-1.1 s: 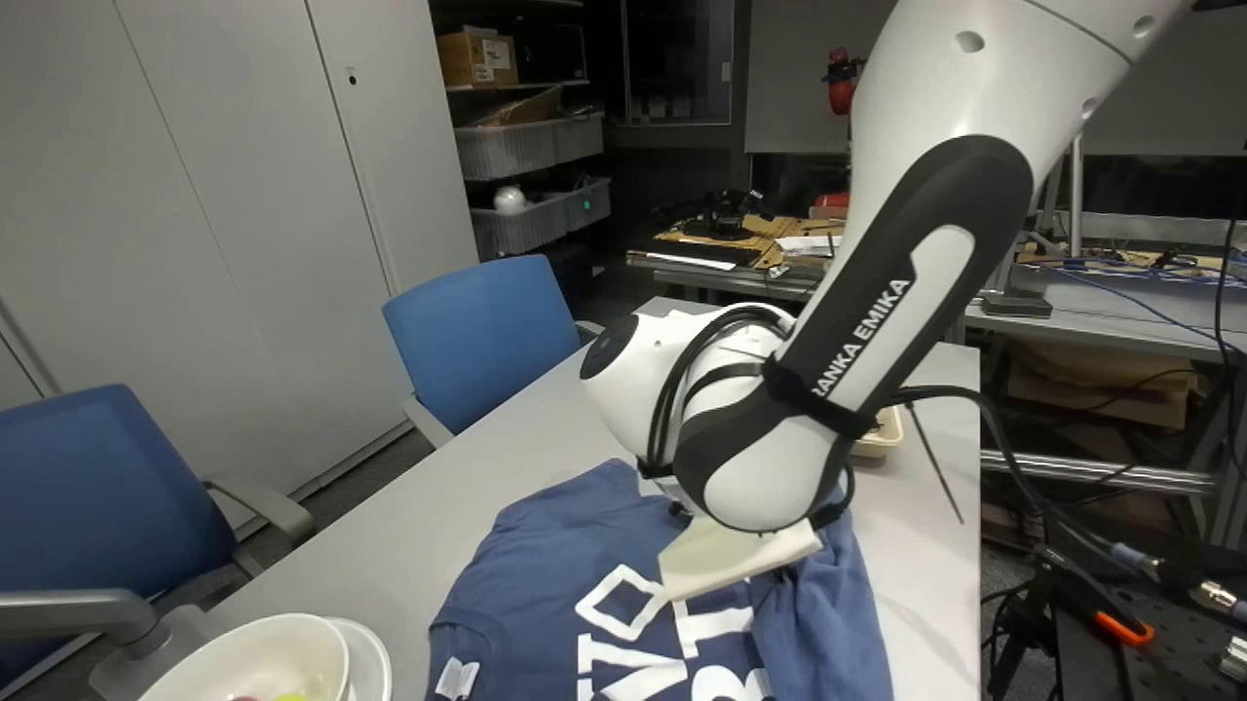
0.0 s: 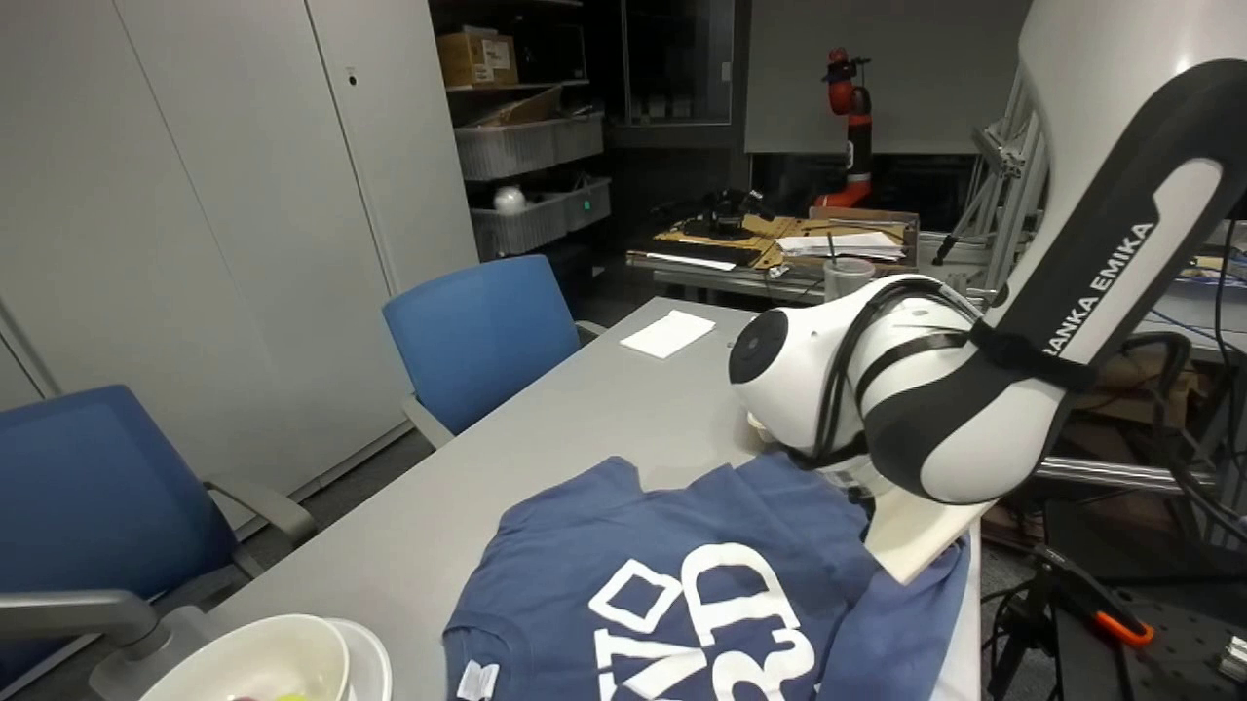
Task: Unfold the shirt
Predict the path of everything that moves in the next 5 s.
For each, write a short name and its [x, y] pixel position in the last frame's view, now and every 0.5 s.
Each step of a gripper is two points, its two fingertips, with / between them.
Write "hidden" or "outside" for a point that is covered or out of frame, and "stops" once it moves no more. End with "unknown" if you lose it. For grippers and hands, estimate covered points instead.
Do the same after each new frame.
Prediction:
gripper: [949, 540]/[947, 542] [943, 528]/[941, 530] [988, 505]/[983, 527] [998, 473]/[987, 540] [965, 489]/[947, 568] [908, 483]/[878, 568] [827, 461]/[777, 529] [820, 414]/[763, 461] [860, 358]/[811, 386] stops

